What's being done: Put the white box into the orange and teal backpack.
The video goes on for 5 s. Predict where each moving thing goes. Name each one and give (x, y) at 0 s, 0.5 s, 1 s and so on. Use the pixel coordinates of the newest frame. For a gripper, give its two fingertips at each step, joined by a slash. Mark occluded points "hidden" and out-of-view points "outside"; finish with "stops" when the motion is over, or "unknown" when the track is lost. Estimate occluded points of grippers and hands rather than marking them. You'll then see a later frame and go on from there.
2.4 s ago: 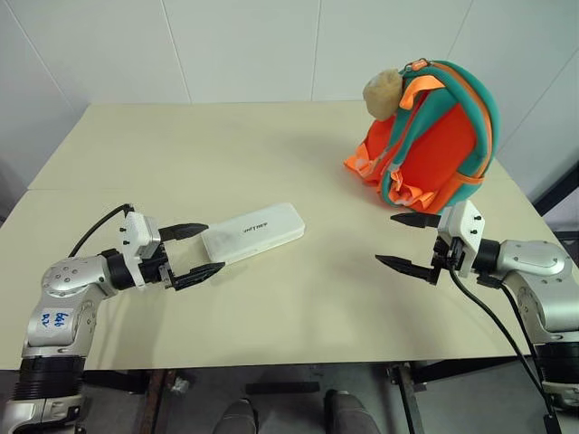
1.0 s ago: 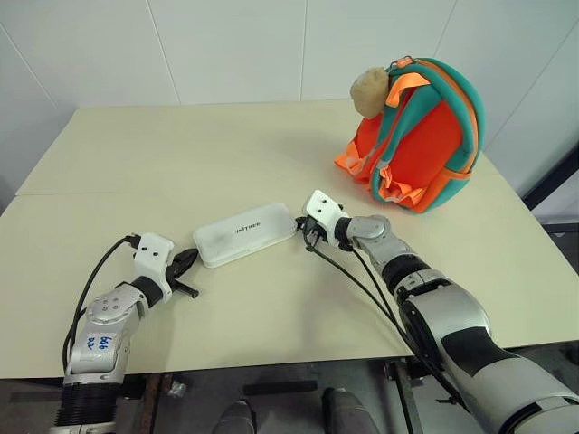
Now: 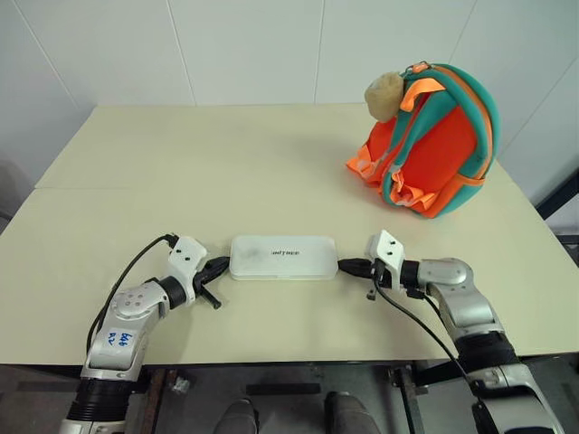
white box: (283, 258) (289, 261) (293, 262) (295, 265) (292, 267) (290, 270) (289, 271) (285, 270) (284, 268) (272, 265) (267, 262)
left gripper: (229, 258)/(230, 262) (239, 254)/(237, 259) (246, 246)/(241, 252) (253, 243)/(245, 250) (244, 249)/(238, 255) (235, 256)/(230, 260) (246, 263)/(241, 273) (265, 263)/(260, 277) (272, 264)/(266, 274) (261, 264)/(257, 273) (257, 261)/(253, 270)
right gripper: (338, 262)/(338, 266) (349, 260)/(346, 272) (358, 254)/(350, 274) (358, 253)/(349, 280) (351, 256)/(341, 285) (344, 260)/(333, 289) (341, 261)/(329, 291) (336, 255)/(325, 287) (338, 251)/(328, 282) (407, 165)/(389, 184) (386, 138)/(367, 155)

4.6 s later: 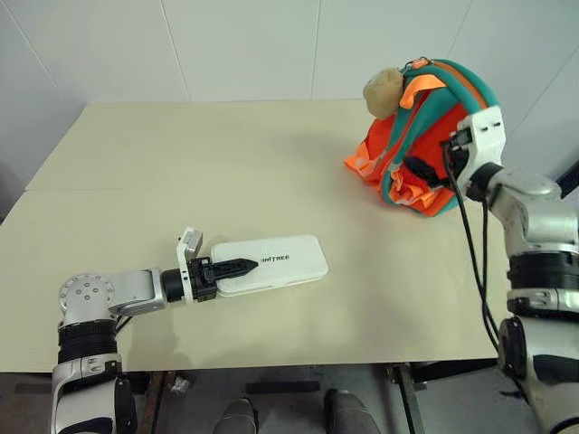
white box: (269, 265) (267, 261) (221, 242) (183, 225) (166, 204) (178, 205) (221, 207) (280, 187) hidden hidden hidden
orange and teal backpack: (431, 139) (434, 137) (394, 138) (342, 154) (327, 207) (326, 222) (327, 221) stops
tan plush keychain: (383, 94) (385, 91) (340, 92) (286, 117) (275, 196) (277, 221) (273, 220) (265, 212) (259, 216) (260, 210) (263, 206)
left gripper: (259, 264)/(254, 272) (257, 260)/(252, 269) (215, 245)/(212, 255) (180, 231)/(178, 241) (164, 218)/(162, 230) (175, 222)/(172, 234) (212, 219)/(208, 232) (266, 189)/(262, 208) (265, 190)/(259, 220) (239, 186)/(240, 232) (270, 182)/(272, 237)
right gripper: (423, 144)/(404, 160) (377, 137)/(357, 154) (333, 143)/(322, 152) (302, 172)/(297, 176) (321, 263)/(316, 269) (322, 281)/(318, 288) (318, 281)/(313, 287) (311, 280)/(307, 286) (308, 282)/(303, 288) (308, 280)/(303, 287) (308, 277)/(304, 283)

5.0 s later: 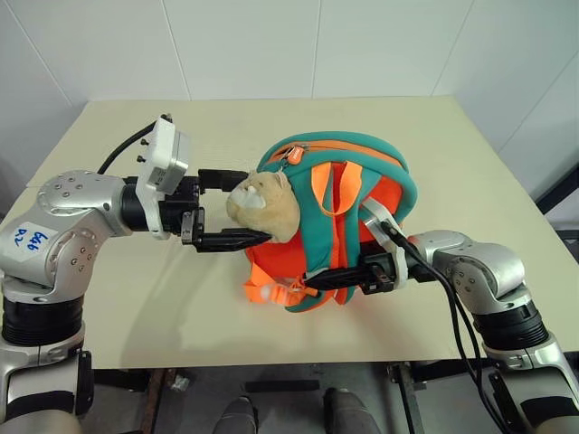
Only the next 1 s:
tan plush keychain: (263, 206) (189, 171) (222, 250)
left gripper: (270, 182)/(272, 237) (187, 160)/(192, 187) (218, 237)/(222, 258)

